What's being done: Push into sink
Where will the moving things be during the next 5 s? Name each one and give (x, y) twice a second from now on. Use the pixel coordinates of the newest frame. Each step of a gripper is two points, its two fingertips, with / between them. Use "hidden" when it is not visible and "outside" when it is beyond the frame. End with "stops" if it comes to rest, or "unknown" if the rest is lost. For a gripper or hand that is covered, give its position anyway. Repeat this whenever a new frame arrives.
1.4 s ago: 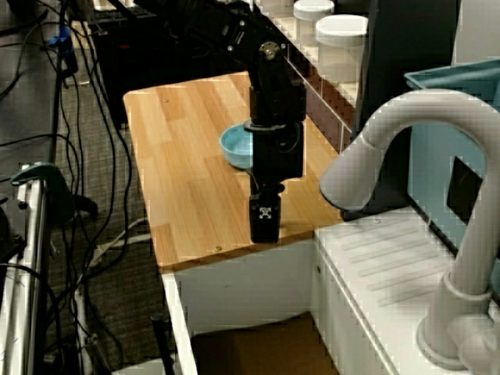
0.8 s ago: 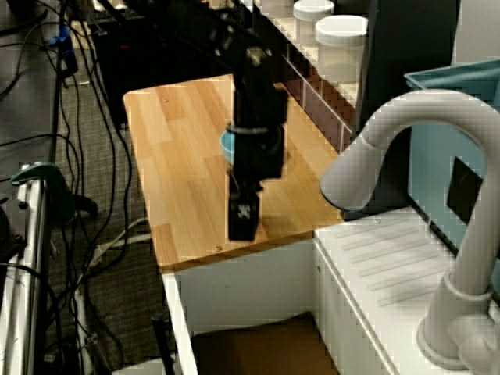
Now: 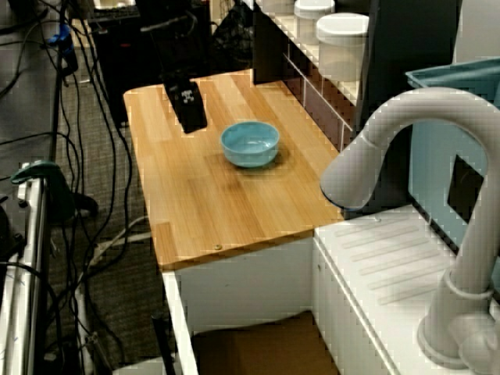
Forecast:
blue bowl: (250, 145) (250, 145) (250, 145) (250, 145) (256, 156) (266, 184) (285, 266) (289, 319) (291, 333) stops
black robot gripper: (195, 130)/(195, 127) (222, 114)/(220, 110) (238, 103)/(236, 100) (238, 101)/(237, 98) (249, 126)/(248, 123) (264, 164)/(263, 160) (284, 226)/(283, 220) (292, 264)/(291, 258) (295, 269)/(294, 262) stops

